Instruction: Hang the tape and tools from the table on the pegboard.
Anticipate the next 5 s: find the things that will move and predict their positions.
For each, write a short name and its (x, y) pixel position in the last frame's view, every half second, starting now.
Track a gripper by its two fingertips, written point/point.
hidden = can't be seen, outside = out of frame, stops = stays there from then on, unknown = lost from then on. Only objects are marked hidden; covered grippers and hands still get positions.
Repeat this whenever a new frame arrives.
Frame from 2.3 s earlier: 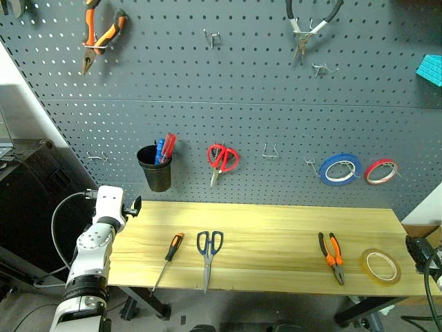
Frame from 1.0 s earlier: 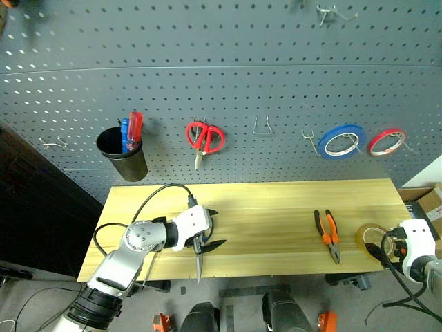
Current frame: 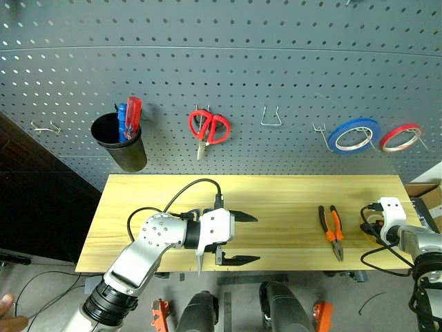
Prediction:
yellow tape roll: (379, 228) hidden (343, 175) (321, 148) (313, 147) (309, 146) (309, 146) (309, 147) (311, 147) stops
orange and black pliers: (333, 232) (335, 232) hidden (331, 231) (331, 231) (330, 232) (327, 230) (324, 229) (303, 204) (284, 154) (264, 103)
left gripper: (258, 221)/(260, 258) (260, 207)/(264, 241) (244, 190)/(258, 219) (243, 185)/(257, 214) (249, 192)/(260, 223) (254, 199)/(264, 232) (242, 198)/(253, 228) (229, 197)/(243, 224) (216, 194)/(232, 216) (213, 176)/(234, 195) (210, 158)/(235, 175)
right gripper: (361, 226)/(387, 221) (376, 217)/(389, 212) (316, 185)/(325, 183) (299, 161)/(308, 160) (310, 200)/(330, 197) (319, 232)/(347, 228) (319, 233)/(340, 230) (318, 233)/(332, 232) (298, 211)/(310, 209) (277, 161)/(290, 159) (256, 112)/(269, 109)

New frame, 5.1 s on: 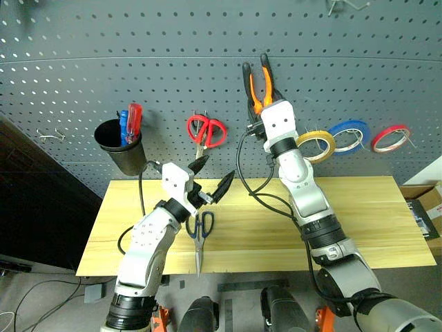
orange and black pliers: (260, 93) (271, 113) (271, 113) (274, 113) (274, 114) (275, 114) (276, 114) (278, 114) (275, 114) stops
blue-handled scissors: (200, 237) (200, 237) (200, 237) (201, 237) (202, 230) (202, 209) (203, 179) (204, 148) (209, 146) stops
left gripper: (209, 155)/(235, 171) (207, 158)/(231, 172) (175, 239)/(199, 245) (190, 242)/(215, 246) (195, 238)/(204, 240) (195, 219)/(201, 221) (197, 190)/(202, 193) (198, 162)/(204, 165) (202, 165)/(215, 174) (159, 211)/(182, 219) (141, 238)/(167, 244)
right gripper: (252, 102)/(265, 99) (253, 141)/(285, 128) (246, 236)/(263, 209) (239, 239)/(255, 210) (248, 242)/(263, 212) (249, 233)/(266, 202) (249, 216)/(266, 183) (249, 199)/(267, 164) (242, 190)/(262, 155) (228, 215)/(247, 184) (215, 227)/(233, 196)

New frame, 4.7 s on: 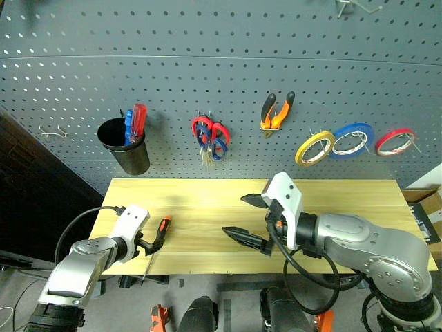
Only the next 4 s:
yellow tape roll: (315, 149) (311, 149) (309, 149) (312, 152) (319, 156) hidden hidden (313, 167) (311, 169)
orange and black pliers: (276, 114) (271, 115) (271, 115) (275, 119) (281, 124) (280, 126) (281, 129) (279, 134) (277, 137)
blue-handled scissors: (210, 145) (206, 147) (204, 146) (212, 146) (219, 148) (218, 150) (221, 153) (223, 157) (222, 159)
black and orange screwdriver: (157, 245) (155, 246) (156, 244) (152, 211) (149, 135) (133, 102) (143, 125) (152, 141) (155, 144)
left gripper: (137, 234)/(164, 241) (144, 241)/(169, 246) (153, 237)/(161, 239) (151, 202)/(158, 203) (146, 126)/(154, 127) (127, 93)/(139, 95) (133, 103)/(157, 108) (141, 139)/(177, 145) (146, 188)/(178, 191)
right gripper: (222, 228)/(240, 199) (211, 227)/(228, 195) (215, 228)/(233, 196) (228, 215)/(243, 182) (236, 201)/(250, 163) (236, 190)/(250, 153) (239, 179)/(256, 144) (267, 179)/(291, 155) (296, 183)/(327, 174)

